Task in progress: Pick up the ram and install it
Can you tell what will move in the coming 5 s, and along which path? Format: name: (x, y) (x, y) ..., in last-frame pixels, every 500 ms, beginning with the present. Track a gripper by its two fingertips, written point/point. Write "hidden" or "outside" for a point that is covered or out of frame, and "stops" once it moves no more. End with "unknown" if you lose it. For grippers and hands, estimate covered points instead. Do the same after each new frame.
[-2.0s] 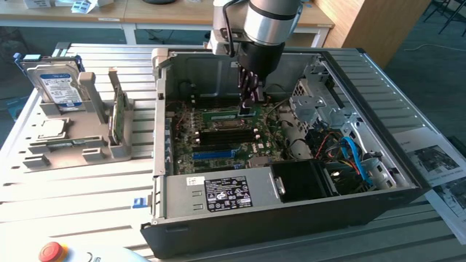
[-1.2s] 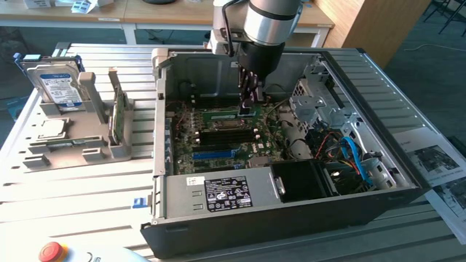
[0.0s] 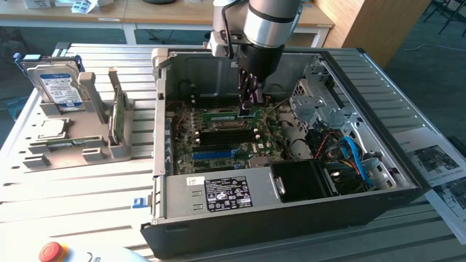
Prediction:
green RAM stick: (232, 116) (232, 117) (232, 118) (231, 119) (231, 120) (231, 121) (231, 122) (231, 123) stops
gripper: (242, 113)/(242, 114) (242, 114)/(242, 115) (242, 115)/(242, 116) (241, 116)/(241, 117) (241, 118)/(241, 119) (241, 119)/(241, 119) (241, 119)/(241, 120) (241, 120)/(241, 120) stops

